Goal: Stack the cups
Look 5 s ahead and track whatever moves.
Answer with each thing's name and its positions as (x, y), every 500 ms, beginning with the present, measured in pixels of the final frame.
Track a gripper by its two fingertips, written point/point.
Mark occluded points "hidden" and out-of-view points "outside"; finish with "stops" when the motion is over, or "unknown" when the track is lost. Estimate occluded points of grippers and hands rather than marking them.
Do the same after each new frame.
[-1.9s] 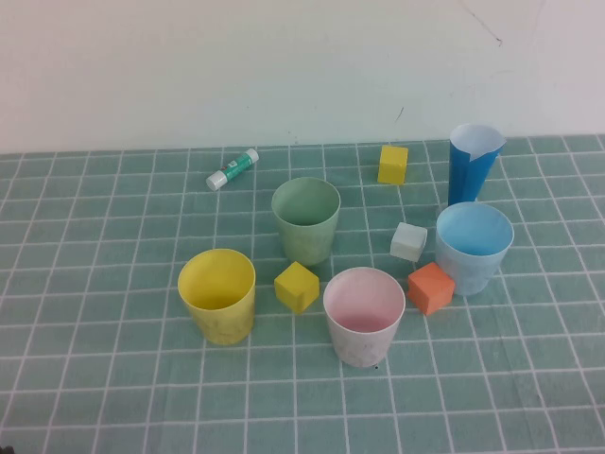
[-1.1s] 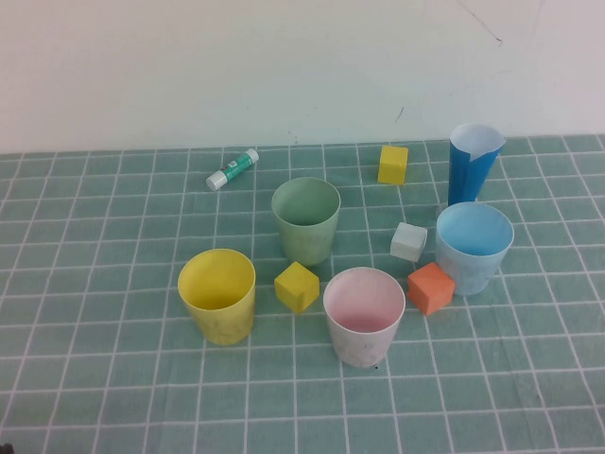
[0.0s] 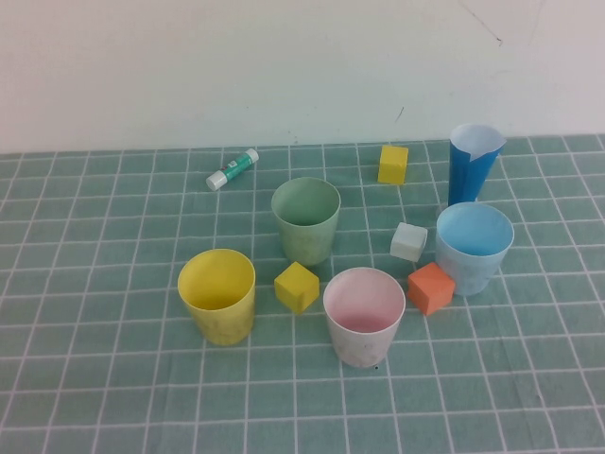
yellow cup: (217, 295) (217, 295) (217, 295) (217, 295) (220, 282) (244, 215) (299, 166) (305, 208) stops
robot's left gripper: outside outside (33, 236)/(90, 238) (134, 232)/(186, 243) (189, 273)/(219, 285) (230, 165)/(232, 166) (285, 162)/(287, 162) (268, 96)/(285, 104) outside (138, 205)/(138, 205) (109, 222)/(109, 222)
robot's right gripper: outside outside outside outside outside outside outside outside (556, 260)/(556, 260) (488, 212)/(498, 198) (476, 239)/(481, 234)

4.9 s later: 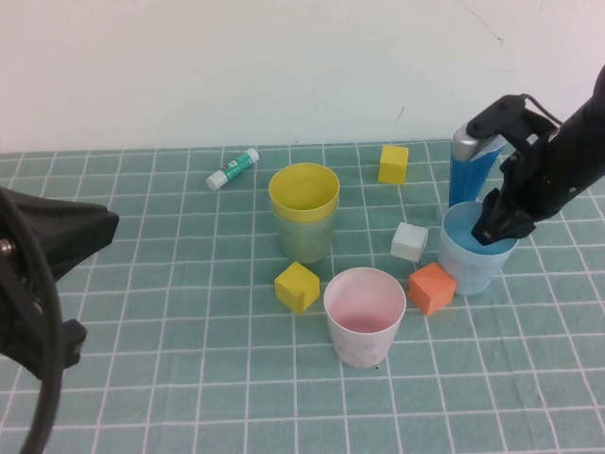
light blue cup: (476, 246) (434, 215) (412, 243) (390, 272) (369, 301) (350, 246) (331, 192) (319, 175) (313, 183) (309, 187) (309, 187)
pink cup: (364, 315) (364, 315) (365, 315) (365, 314) (366, 314) (345, 260) (325, 205) (315, 188) (312, 195) stops
orange cube: (431, 288) (403, 308) stops
robot's left gripper: (109, 222)/(109, 222) (108, 220)/(108, 220) (108, 219)/(108, 219) (108, 219)/(108, 219) (13, 223)/(13, 223) (16, 422)/(16, 422) (15, 400)/(15, 400) (15, 399)/(15, 400) (17, 400)/(17, 400) (41, 397)/(41, 397) (35, 395)/(35, 395)
robot's right gripper: (474, 244)/(487, 232) (435, 196)/(436, 195) (368, 249)/(369, 247) (368, 280)/(376, 259) (361, 299)/(362, 295) (324, 145)/(325, 141) (324, 164)/(326, 161) (311, 159)/(316, 150) (320, 73)/(323, 66) outside outside

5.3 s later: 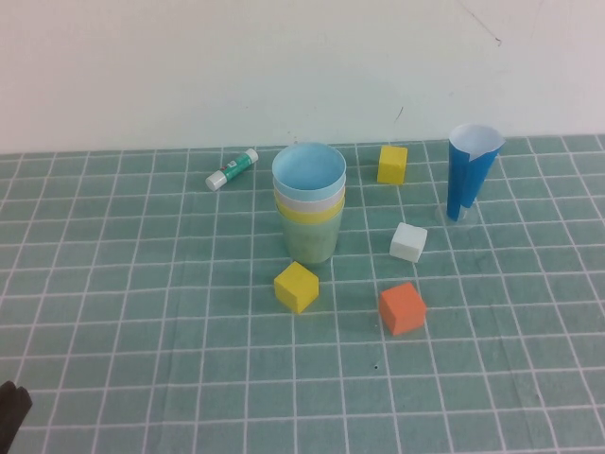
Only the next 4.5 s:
robot's left gripper: (19, 398)/(19, 398) (23, 411)/(23, 411) (37, 435)/(37, 435) outside outside outside stops

